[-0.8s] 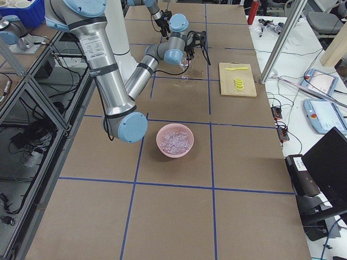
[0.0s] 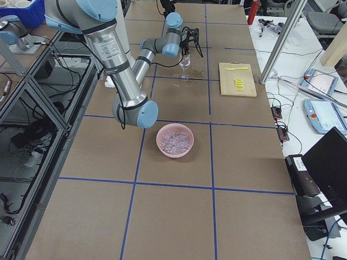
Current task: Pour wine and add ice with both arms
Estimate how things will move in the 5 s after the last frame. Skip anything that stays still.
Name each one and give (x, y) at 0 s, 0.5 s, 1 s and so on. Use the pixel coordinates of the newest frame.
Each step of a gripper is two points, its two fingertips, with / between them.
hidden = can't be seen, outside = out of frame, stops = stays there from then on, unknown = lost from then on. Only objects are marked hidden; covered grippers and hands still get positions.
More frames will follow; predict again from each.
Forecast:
robot's left gripper: (174, 19)/(170, 25) (185, 1)/(180, 8) outside outside outside outside outside outside outside outside outside
robot's right gripper: (187, 51)/(187, 54) (187, 52)/(187, 54) (185, 53)/(185, 56) (185, 49)/(185, 55) (189, 42)/(189, 55) (201, 43)/(199, 56) (212, 60)/(211, 73) (210, 91)/(213, 104) (201, 130)/(208, 145) (192, 150)/(198, 168) (191, 158)/(195, 177)

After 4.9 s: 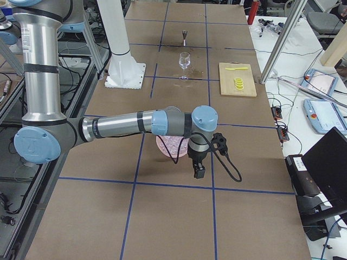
robot's right gripper: (191, 158)/(196, 176) (189, 162)/(192, 182) (187, 166)/(189, 186) (186, 169)/(187, 190) (187, 170)/(188, 190) (192, 170)/(193, 190) stops

